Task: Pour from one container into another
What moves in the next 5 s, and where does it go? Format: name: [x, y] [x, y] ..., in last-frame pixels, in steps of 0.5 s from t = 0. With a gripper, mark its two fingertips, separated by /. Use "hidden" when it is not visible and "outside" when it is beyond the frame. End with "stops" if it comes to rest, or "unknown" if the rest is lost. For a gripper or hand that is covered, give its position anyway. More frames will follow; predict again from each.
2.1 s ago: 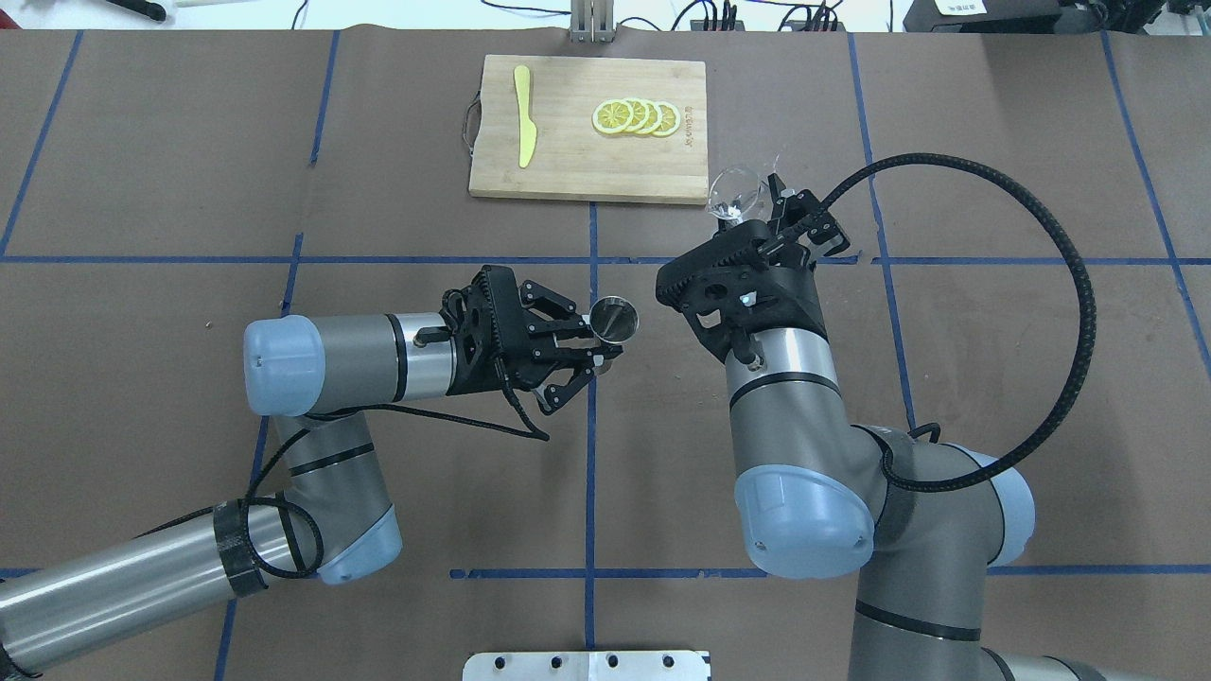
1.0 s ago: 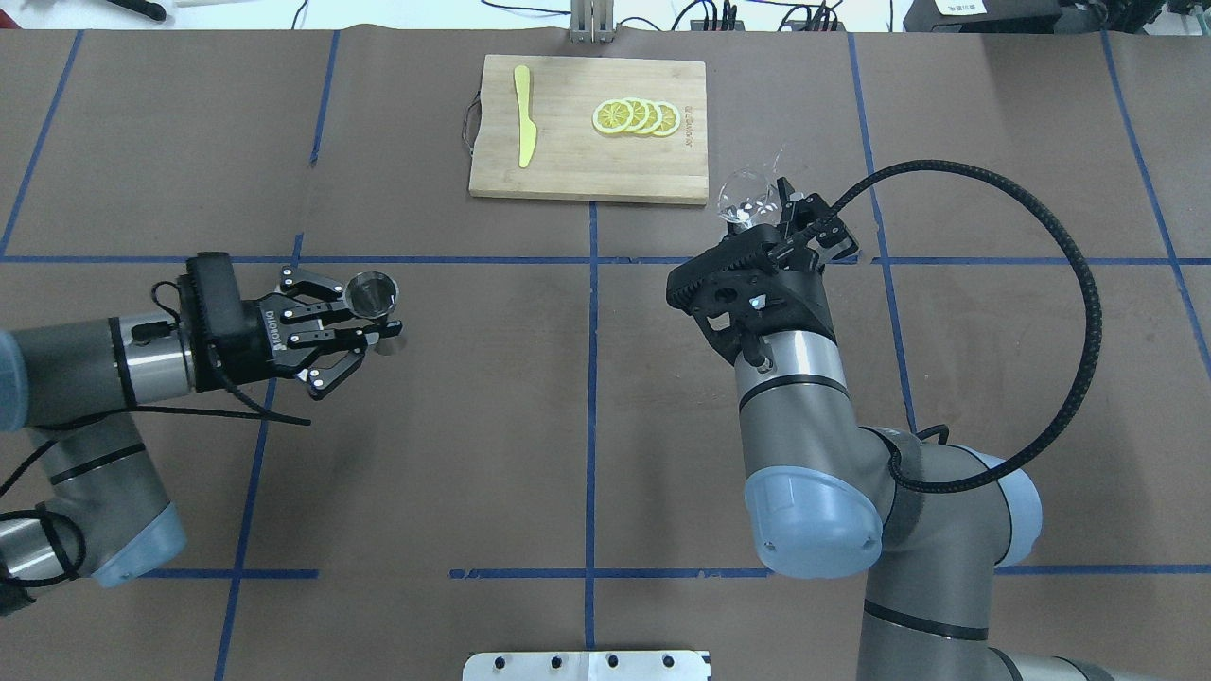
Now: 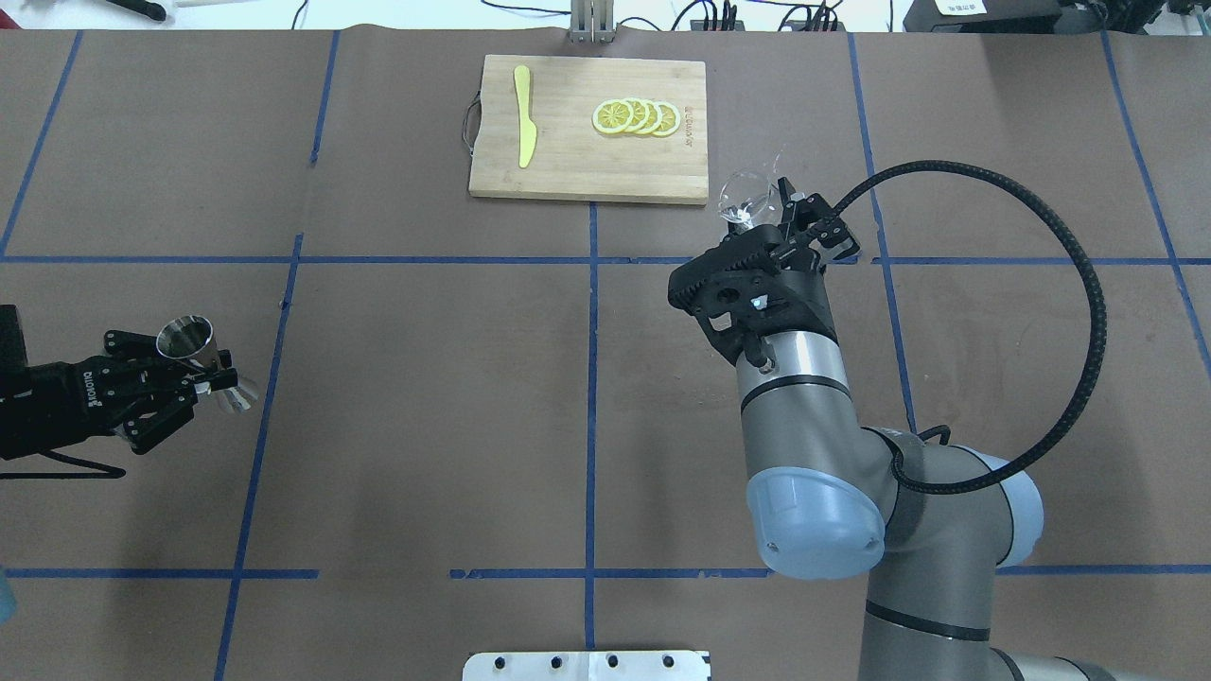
steel jigger: [208, 363] [185, 345] [182, 355] [165, 362] [131, 358] [156, 363] [168, 374] [180, 386] [189, 385] [201, 392] [210, 395]
robot's left gripper: [234, 359]/[239, 374] [203, 339]/[210, 351] [209, 353]/[220, 362] [178, 354]/[192, 361] [144, 347]/[160, 352] [169, 353]/[184, 358] [193, 371]/[207, 377] [193, 377]/[207, 383] [200, 377]/[215, 382] [215, 385]/[229, 391] [227, 389]/[240, 395]

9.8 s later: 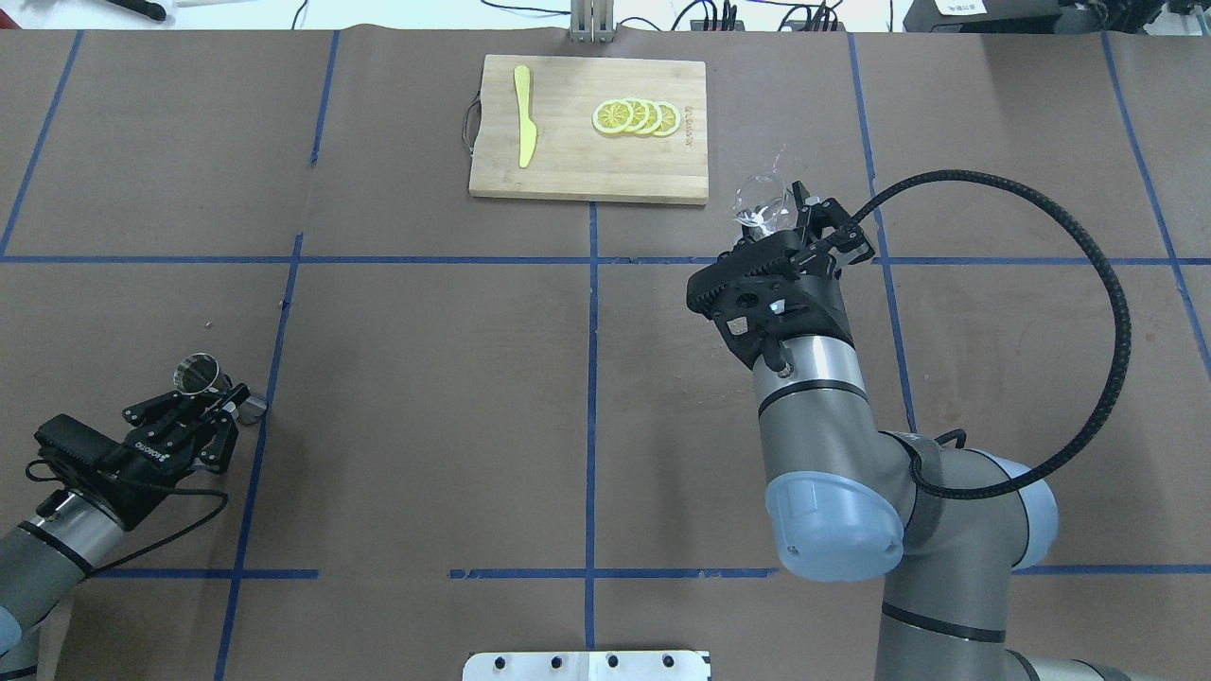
clear glass cup: [763, 204] [763, 204] [763, 202] [761, 202] [759, 202] [758, 202] [757, 203] [760, 204] [761, 206] [762, 207] [796, 218]
robot's left gripper: [232, 380]/[246, 387] [217, 376]/[256, 395] [196, 370]/[255, 399] [181, 354]/[242, 382] [135, 317]/[197, 352] [53, 222]/[116, 273] outside/[8, 189] outside outside outside outside

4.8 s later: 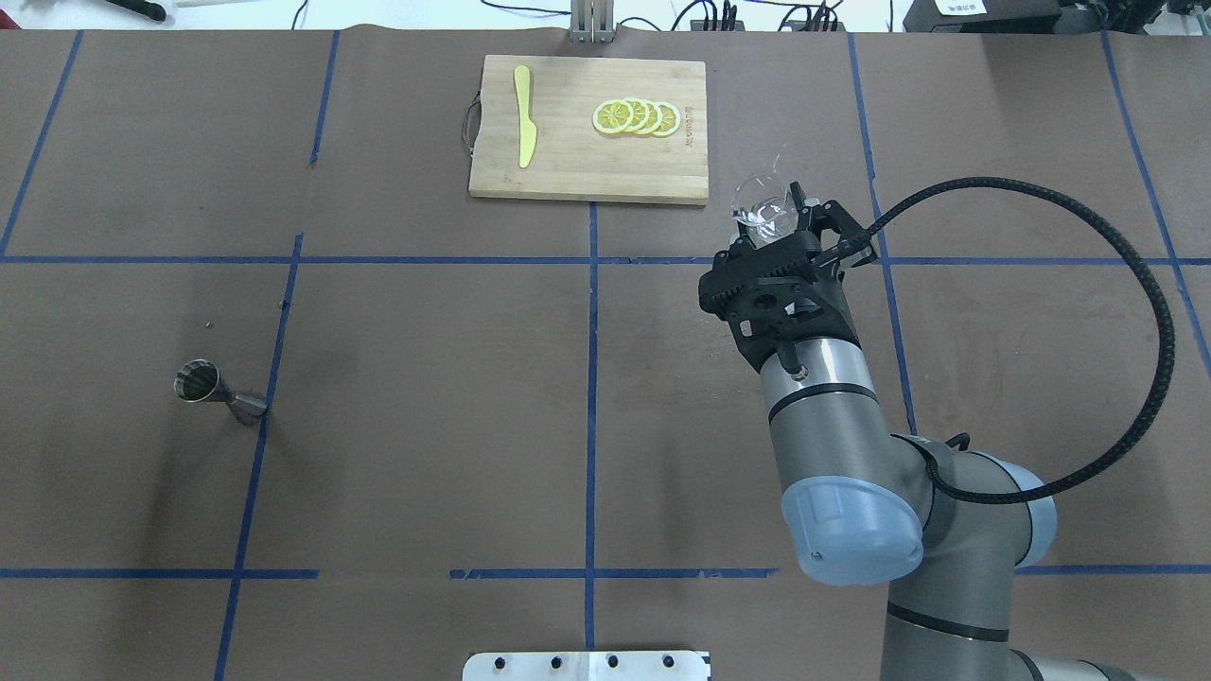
clear glass cup: [763, 208] [833, 229] [902, 251] [928, 283] [940, 323] [936, 341] [932, 359] [930, 373] stops
robot's right gripper: [746, 207]/[793, 185] [780, 214]/[828, 193] [871, 244]/[920, 230] [897, 273]/[941, 271] [907, 307]/[947, 309] [901, 346]/[939, 347] [899, 361]/[936, 362] [898, 361]/[939, 362] [886, 364]/[955, 367] [891, 345]/[963, 348] [884, 324]/[961, 325]

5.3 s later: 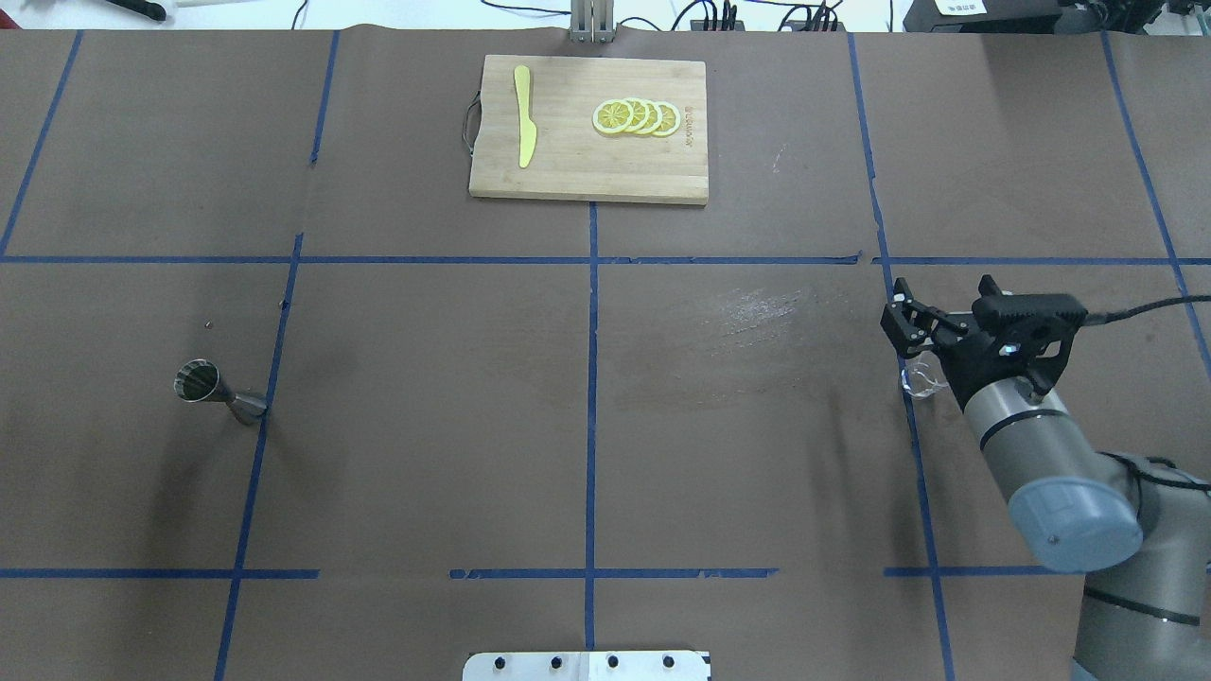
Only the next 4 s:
robot's right gripper: [899, 282]/[979, 280] [979, 219]/[1060, 212] [1119, 207]/[1205, 187] outside outside outside outside stops

